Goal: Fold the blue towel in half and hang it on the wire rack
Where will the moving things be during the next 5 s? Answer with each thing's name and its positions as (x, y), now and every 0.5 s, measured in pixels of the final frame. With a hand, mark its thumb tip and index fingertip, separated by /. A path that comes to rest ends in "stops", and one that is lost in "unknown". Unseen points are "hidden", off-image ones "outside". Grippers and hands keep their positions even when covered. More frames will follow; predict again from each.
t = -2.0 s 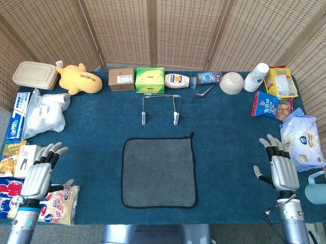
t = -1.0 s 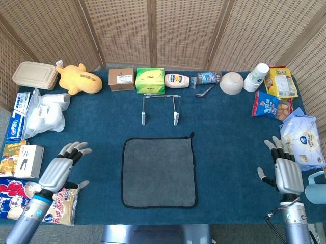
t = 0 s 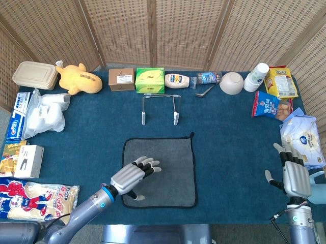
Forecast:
left robot hand: (144, 198)/(161, 170) (156, 205)/(175, 178) (161, 209)/(181, 182) (164, 208)/(184, 183) (164, 204)/(184, 178) (166, 203)/(184, 177) (164, 206)/(184, 180) (165, 202)/(181, 179) (166, 197)/(178, 182) (165, 195)/(169, 188) (164, 192)/(165, 188)
right robot hand: (266, 171)/(274, 144) (271, 172)/(280, 145) (275, 172)/(283, 146) (277, 173)/(286, 146) (278, 173)/(287, 147) (279, 174)/(288, 148) (279, 174)/(289, 148) stops

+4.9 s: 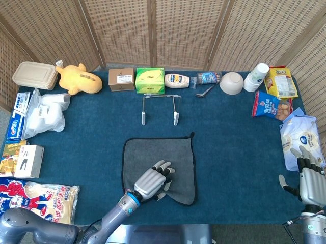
blue and grey towel: (159, 170) (159, 168) (159, 163) (158, 158) (158, 155) stops
left robot hand: (165, 194)/(166, 190) (164, 186)/(165, 182) (162, 170)/(163, 166) (162, 159)/(163, 154) (164, 152)/(165, 148) (165, 149)/(171, 141) (164, 150)/(175, 129) (164, 153)/(176, 127) (163, 156)/(173, 132) (150, 167)/(160, 148) (143, 172)/(151, 156)
right robot hand: (281, 175)/(291, 149) (282, 176)/(292, 150) (281, 177)/(292, 151) (281, 177)/(292, 152) (283, 178)/(294, 153) (284, 179)/(295, 153) (283, 178)/(294, 152) (282, 178)/(293, 152) (277, 176)/(287, 150) (274, 176)/(283, 149) (273, 176)/(283, 150)

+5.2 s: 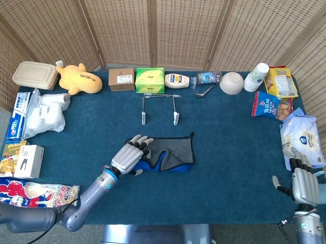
left robot hand: (142, 171)/(149, 157) (145, 166)/(144, 160) (142, 156)/(140, 149) (136, 150)/(134, 144) (134, 147)/(132, 141) (132, 147)/(130, 139) (130, 147)/(134, 133) (132, 146)/(138, 130) (132, 144)/(138, 126) (131, 142)/(137, 123) (131, 141)/(137, 122)

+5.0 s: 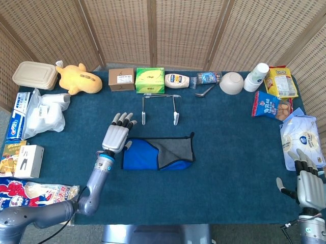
left robot hand: (131, 141)/(137, 122) (134, 148)/(141, 128) (106, 158)/(111, 138) (78, 162)/(81, 142) (72, 161)/(73, 140) (72, 159)/(73, 138) (71, 159)/(71, 138) (70, 159)/(71, 138) (71, 158)/(71, 137) stops
right robot hand: (278, 178)/(288, 152) (274, 176)/(283, 149) (245, 170)/(246, 145) (208, 173)/(202, 149) (185, 176)/(175, 153) (171, 176)/(159, 154) (162, 175)/(150, 155) (162, 171)/(153, 156) (165, 171)/(157, 160) (166, 170)/(162, 164) (165, 168)/(163, 164)

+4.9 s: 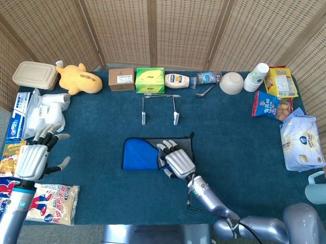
right robot hand: (165, 169)/(163, 165) (166, 163)/(164, 157) (169, 154)/(168, 147) (176, 148)/(175, 142) (179, 144)/(179, 138) (181, 143)/(180, 135) (183, 142)/(179, 130) (183, 145)/(178, 128) (183, 157)/(176, 137) (185, 164)/(177, 144) (190, 163)/(181, 143)

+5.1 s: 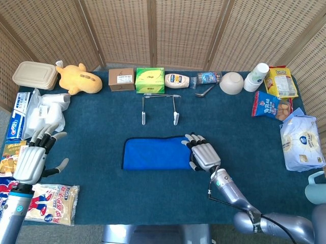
left robot hand: (68, 159)/(67, 134) (71, 161)/(75, 138) (89, 158)/(99, 140) (110, 159)/(124, 141) (114, 158)/(130, 139) (120, 157)/(136, 139) (122, 156)/(140, 138) (125, 157)/(142, 139) (131, 156)/(141, 144) (130, 155)/(138, 148) (133, 154)/(135, 150)
right robot hand: (191, 163)/(182, 142) (198, 154)/(191, 131) (219, 152)/(215, 128) (229, 154)/(228, 129) (231, 153)/(232, 127) (235, 152)/(235, 127) (237, 153)/(238, 127) (238, 152)/(239, 126) (241, 152)/(243, 125) (242, 152)/(246, 125) (245, 152)/(249, 125)

